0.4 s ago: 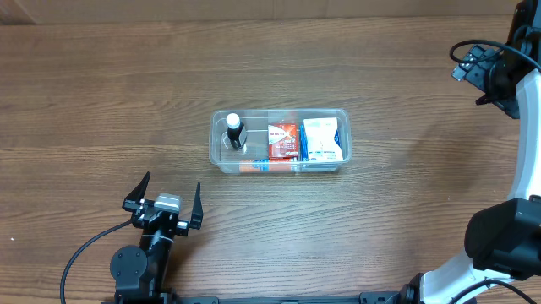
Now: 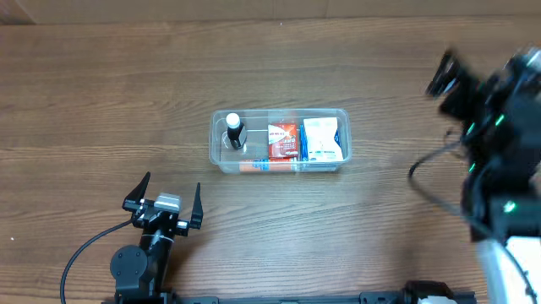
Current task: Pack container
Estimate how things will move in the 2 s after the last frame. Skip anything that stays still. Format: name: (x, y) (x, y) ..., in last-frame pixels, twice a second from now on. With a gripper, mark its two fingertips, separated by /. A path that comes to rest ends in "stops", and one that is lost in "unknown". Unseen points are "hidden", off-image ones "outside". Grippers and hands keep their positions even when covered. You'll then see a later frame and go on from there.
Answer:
robot's right gripper: (451, 49)/(496, 71) (399, 157)/(439, 161) (394, 168)/(435, 171) stops

